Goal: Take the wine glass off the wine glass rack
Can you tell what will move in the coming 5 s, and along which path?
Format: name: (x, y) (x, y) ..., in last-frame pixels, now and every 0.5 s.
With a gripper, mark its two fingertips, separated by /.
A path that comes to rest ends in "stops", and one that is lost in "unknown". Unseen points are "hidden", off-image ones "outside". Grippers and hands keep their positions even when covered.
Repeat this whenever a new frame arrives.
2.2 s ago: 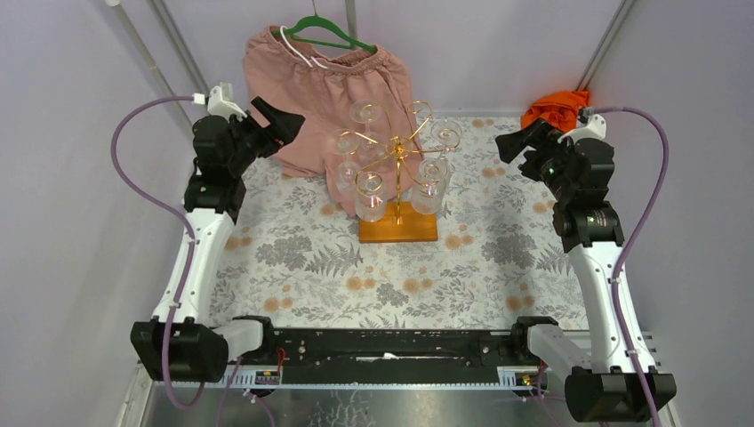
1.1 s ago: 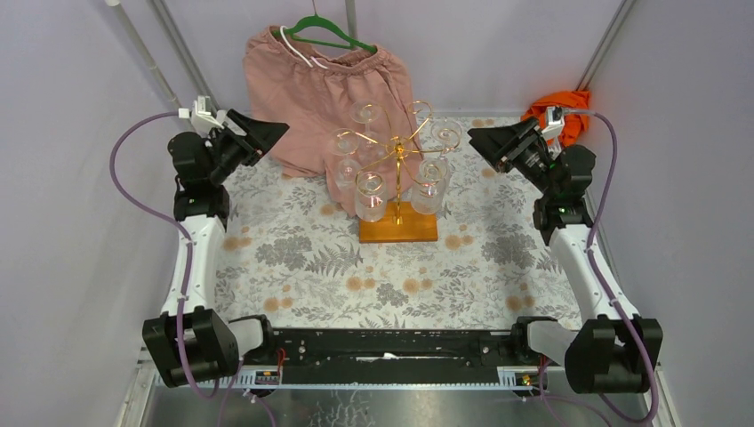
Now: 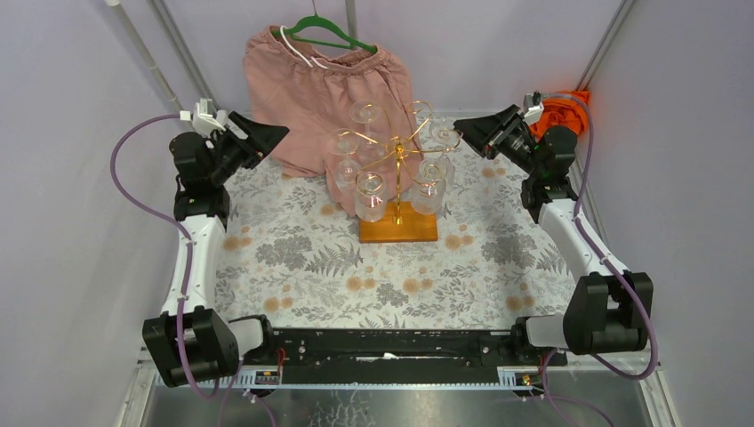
clear champagne flute: (439, 160) (438, 158) (438, 157) (445, 158) (442, 160) (432, 163) (441, 150) (472, 140) (495, 112) (477, 87) (444, 92)
robot's left gripper: (275, 138)/(286, 127) (274, 138)/(286, 127) (274, 139)/(287, 127) (275, 140)/(287, 128) (275, 140)/(287, 129) (275, 141)/(287, 129) (275, 143)/(287, 131) (275, 144)/(287, 132) (273, 142)/(286, 131) (285, 118)/(293, 120) (346, 125)/(338, 141)
robot's right gripper: (455, 122)/(456, 127) (455, 124)/(455, 125) (458, 121)/(458, 122) (464, 122)/(464, 123) (462, 126)/(462, 127) (443, 129)/(444, 129) (444, 111)/(444, 112) (476, 100)/(476, 101) (510, 98)/(511, 99) (516, 62)/(515, 62) (487, 71)/(486, 71)

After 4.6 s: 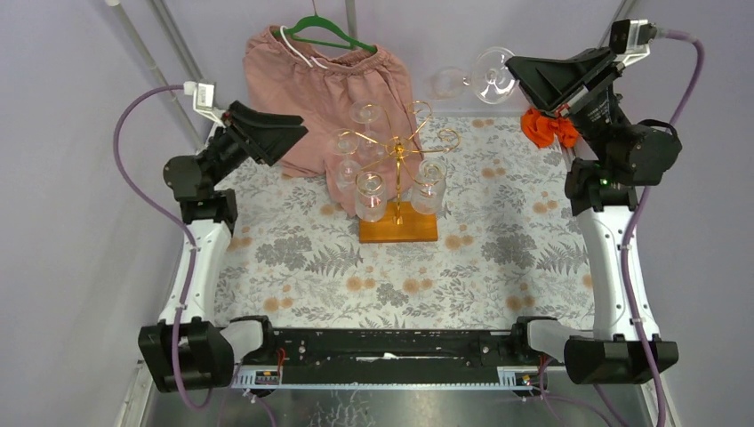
clear champagne flute: (468, 80) (434, 97) (397, 115) (360, 133) (350, 135) (321, 114) (240, 75) (268, 142) (276, 179) (278, 188) (278, 189)
robot's left gripper: (302, 116)/(306, 124) (348, 124)/(338, 143) (347, 121)/(336, 143) (332, 137)/(323, 161) (322, 148)/(322, 151) (295, 110)/(296, 113) (233, 85)/(236, 83) (273, 138)/(276, 137) (280, 168)/(282, 168) (280, 178)/(283, 178) (278, 177)/(284, 176)
robot's right gripper: (511, 57)/(510, 57) (468, 77)/(466, 77) (441, 92)/(439, 92) (432, 103)/(430, 103) (430, 99)/(421, 100) (427, 118)/(414, 121) (467, 126)/(484, 129) (447, 129)/(471, 136) (439, 129)/(465, 139) (436, 129)/(462, 139) (429, 132)/(455, 142)

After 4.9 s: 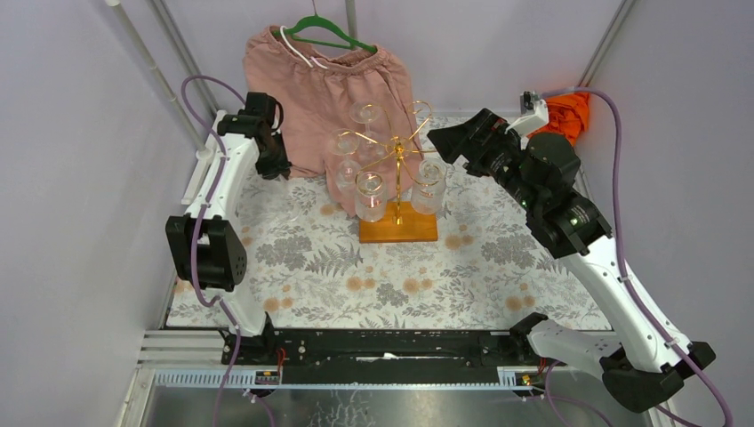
robot's left gripper: (279, 178)/(283, 177) (270, 159)/(278, 157) (278, 120)/(287, 116) (317, 136)/(323, 130) (320, 140)/(327, 133) (324, 138)/(330, 130) (332, 140)/(335, 136) (336, 140)/(336, 140) (336, 136)/(336, 136) (334, 134)/(334, 134) (333, 128)/(333, 128)
robot's right gripper: (431, 132)/(456, 142) (422, 134)/(447, 143) (417, 136)/(441, 145) (421, 138)/(444, 146) (419, 140)/(442, 149) (417, 139)/(440, 148) (415, 139)/(437, 148) (414, 137)/(437, 147) stops

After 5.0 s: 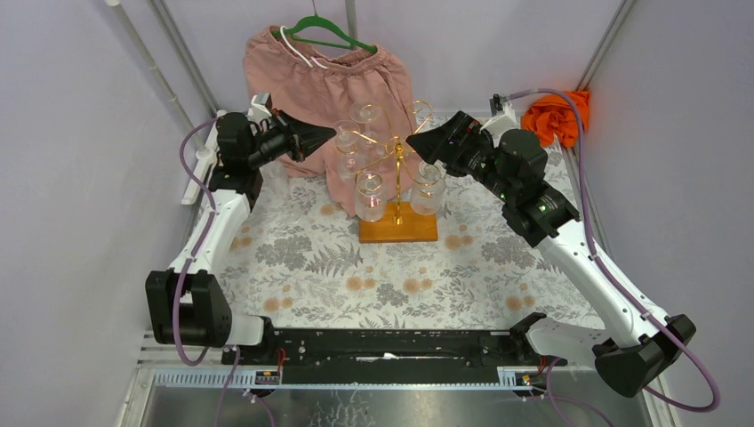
clear wine glass: (349, 156) (361, 151) (365, 157) (358, 163) (335, 135) (313, 106) (313, 89) (366, 100) (368, 103) (368, 106) (369, 110)
robot's left gripper: (333, 128)/(333, 128) (350, 122)/(350, 122) (351, 133)/(351, 133) (348, 147)/(348, 147) (326, 150)/(326, 150) (291, 126)/(291, 126) (279, 64)/(279, 64) (315, 87)/(315, 87) (312, 95)/(312, 95) (310, 102)/(310, 102) (311, 103)/(311, 103)
robot's right gripper: (409, 138)/(431, 147) (409, 139)/(431, 148) (409, 139)/(431, 148) (405, 136)/(426, 146) (405, 137)/(426, 146) (408, 138)/(428, 147) (415, 142)/(438, 149) (420, 144)/(437, 136) (414, 141)/(421, 127) (408, 123)/(411, 111) (398, 105)/(388, 100)

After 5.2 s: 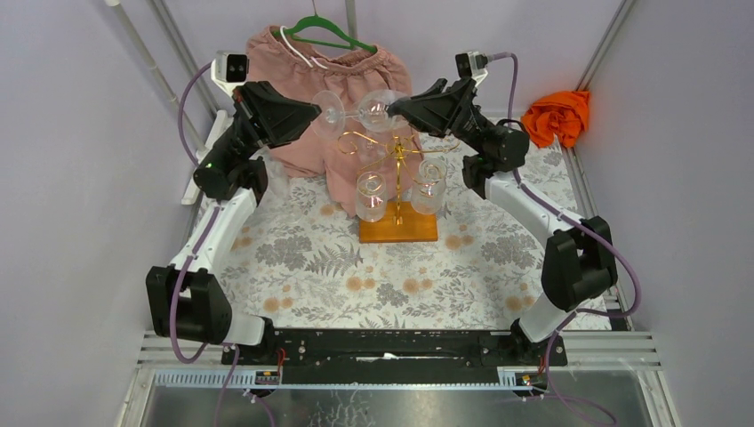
clear wine glass: (369, 111) (378, 104) (384, 111) (427, 108) (494, 103) (554, 102) (527, 132) (514, 150) (510, 158) stops
robot's left gripper: (313, 102)/(313, 102) (310, 94)/(310, 94) (326, 101)/(309, 103) (316, 73)/(318, 73) (291, 92)/(304, 85) (285, 104)/(300, 97) (287, 109)/(303, 103) (291, 120)/(307, 114) stops
robot's right gripper: (402, 103)/(390, 102) (412, 96)/(410, 96) (419, 107)/(417, 107) (464, 113)/(463, 111) (530, 71)/(532, 72) (553, 83)/(556, 83) (515, 122)/(517, 122) (510, 138)/(511, 138) (507, 146)/(509, 146) (505, 146)/(512, 148) (515, 123)/(525, 126)

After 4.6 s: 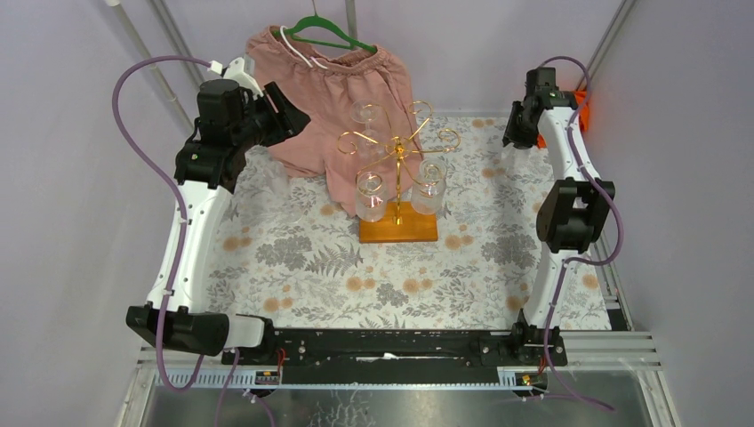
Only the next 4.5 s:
robot's left gripper: (292, 123)/(308, 117) (295, 121)/(312, 115) (332, 112)/(341, 104) (342, 112)/(350, 102) (351, 113)/(356, 106) (355, 106)/(356, 106) (358, 104)/(358, 104) (359, 106)/(359, 106) (354, 103)/(354, 103) (343, 98)/(343, 98)
robot's right gripper: (505, 145)/(514, 148) (519, 111)/(530, 115) (511, 103)/(522, 107) (510, 102)/(520, 105) (510, 104)/(519, 107) (508, 106)/(517, 109) (508, 108)/(516, 111) stops

